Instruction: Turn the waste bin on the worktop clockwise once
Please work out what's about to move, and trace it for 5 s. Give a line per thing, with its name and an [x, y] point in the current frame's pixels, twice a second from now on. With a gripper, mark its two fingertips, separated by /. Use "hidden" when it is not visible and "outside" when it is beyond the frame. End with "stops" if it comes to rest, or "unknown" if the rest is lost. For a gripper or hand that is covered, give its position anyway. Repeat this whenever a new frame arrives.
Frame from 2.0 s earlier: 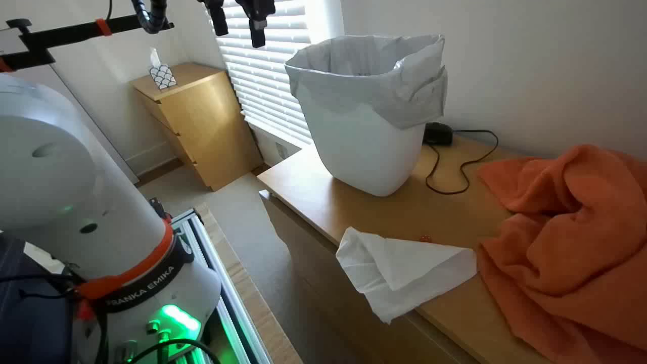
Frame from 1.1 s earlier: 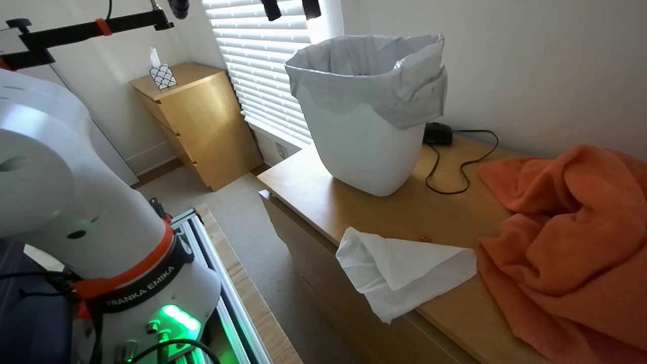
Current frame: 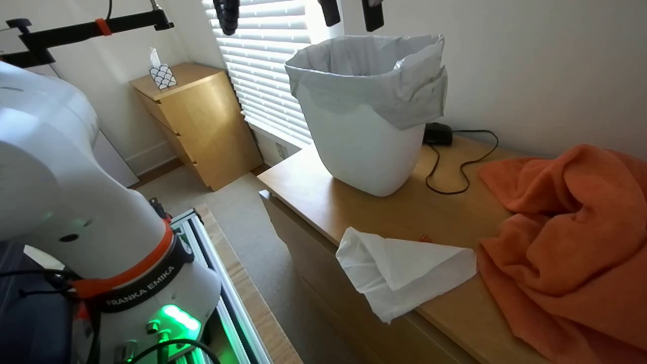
white waste bin with liner: [367, 108] [367, 108] [367, 108] [366, 108] [364, 107] [361, 106] [360, 107] [358, 105] [355, 107] stops
gripper: [377, 28]/[337, 26] [431, 42]/[380, 39] [434, 66]/[388, 56] [419, 86]/[390, 76] [386, 91]/[382, 90] [370, 86]/[369, 85] [363, 85]/[362, 85] [361, 81]/[360, 80] [335, 79]/[335, 79] [326, 79]/[326, 79] [325, 73]/[325, 73]

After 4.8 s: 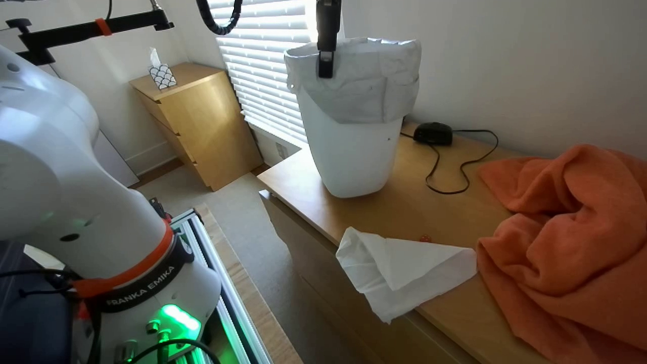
gripper: [327, 77]/[327, 77] [319, 74]/[320, 74] [312, 79]/[313, 78] [306, 76]/[307, 76] [307, 71]/[308, 71] [302, 71]/[304, 71] [297, 70]/[299, 70] [295, 67]/[297, 67] [287, 67]/[289, 67] [283, 69]/[286, 69] [271, 78]/[296, 80]

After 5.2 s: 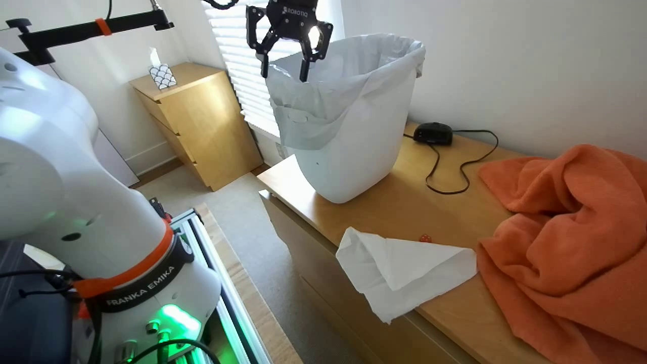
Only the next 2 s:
gripper: [266, 78]/[301, 81] [260, 72]/[304, 76] [260, 51]/[299, 49] [250, 26]/[278, 26] [270, 11]/[276, 16]

